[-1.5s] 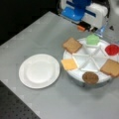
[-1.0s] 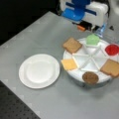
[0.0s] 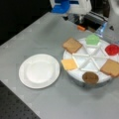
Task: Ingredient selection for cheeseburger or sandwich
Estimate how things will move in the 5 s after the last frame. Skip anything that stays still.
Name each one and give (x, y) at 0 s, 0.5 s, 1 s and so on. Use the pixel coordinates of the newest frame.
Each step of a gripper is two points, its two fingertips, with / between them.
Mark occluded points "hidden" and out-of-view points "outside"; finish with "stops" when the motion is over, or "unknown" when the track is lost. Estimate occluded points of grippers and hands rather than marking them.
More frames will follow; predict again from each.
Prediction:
gripper: (67, 20)/(80, 22) (66, 20)/(77, 19) (64, 23)/(74, 20) (66, 25)/(74, 19) (65, 27)/(71, 21) (62, 32)/(68, 25) (60, 35)/(65, 27) (63, 35)/(67, 27) (65, 40)/(69, 32) (66, 43)/(69, 35) (68, 45)/(71, 38)

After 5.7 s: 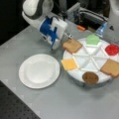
toy bread slice: (72, 45) (72, 45) (72, 45) (72, 45) (72, 45) (69, 44) (66, 42) (61, 39) (54, 36) (47, 36) (43, 40)
gripper: (68, 46)/(72, 39) (68, 47)/(72, 39) (68, 46)/(71, 40) (69, 44)/(70, 42) (70, 44)/(70, 43) (68, 42)/(68, 41) (65, 40)/(65, 39) (59, 37)/(59, 36) (51, 34)/(52, 33) (45, 33)/(45, 32) (40, 36)/(41, 36)

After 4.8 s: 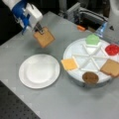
toy bread slice: (44, 37) (41, 45) (39, 54) (38, 59) (37, 64) (36, 66) (37, 69) (38, 73) stops
gripper: (42, 34)/(43, 34) (39, 41)/(40, 41) (37, 52)/(38, 52) (35, 60)/(36, 60) (34, 63)/(35, 63) (35, 63)/(36, 63) (35, 63)/(36, 63) (32, 63)/(38, 63) (30, 61)/(38, 61) (30, 55)/(39, 55) (35, 48)/(43, 50)

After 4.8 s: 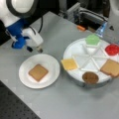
gripper: (32, 52)/(41, 52) (40, 42)/(49, 44) (49, 38)/(60, 41) (61, 38)/(73, 42) (70, 37)/(83, 42) (75, 38)/(88, 44) (79, 40)/(93, 47) (82, 44)/(96, 50) (84, 46)/(98, 52) (83, 47)/(97, 54) (84, 49)/(98, 56)

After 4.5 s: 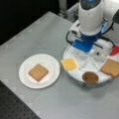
toy bread slice: (112, 68) (112, 68) (112, 68) (112, 68) (112, 68) (112, 68) (112, 68) (112, 68) (113, 65) (114, 62) (115, 58)
yellow cheese slice: (69, 64) (69, 64) (69, 64) (69, 64) (69, 64) (69, 64) (69, 64) (70, 65) (71, 68) (74, 71) (77, 73)
brown burger patty: (90, 78) (90, 78) (90, 78) (90, 78) (90, 78) (90, 78) (90, 78) (92, 78) (95, 78) (100, 77) (104, 76)
red tomato slice: (112, 50) (112, 50) (112, 50) (112, 50) (112, 50) (112, 50) (112, 50) (112, 49) (110, 47) (107, 44) (103, 43)
gripper: (83, 47)/(97, 54) (84, 49)/(98, 56) (84, 52)/(97, 60) (83, 52)/(97, 60) (83, 53)/(97, 61) (82, 54)/(96, 62) (82, 55)/(96, 62) (82, 55)/(97, 61) (81, 56)/(97, 60) (81, 57)/(97, 59) (81, 59)/(97, 58)

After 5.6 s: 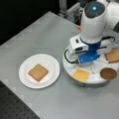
toy bread slice: (114, 55) (113, 52) (113, 51) (112, 51) (112, 51) (112, 51) (113, 51) (113, 52) stops
yellow cheese slice: (81, 75) (85, 77) (86, 77) (87, 77) (87, 77) (87, 77) (87, 77) (85, 77) stops
brown burger patty: (109, 74) (111, 72) (112, 71) (112, 70) (112, 70) (112, 70) (112, 71) (112, 72) stops
gripper: (81, 60)/(96, 57) (81, 62)/(96, 57) (82, 63)/(96, 57) (82, 63)/(96, 57) (82, 63)/(96, 57) (82, 63)/(96, 57) (82, 63)/(96, 57) (82, 62)/(97, 58) (82, 62)/(97, 58) (83, 61)/(98, 58) (84, 61)/(100, 58)

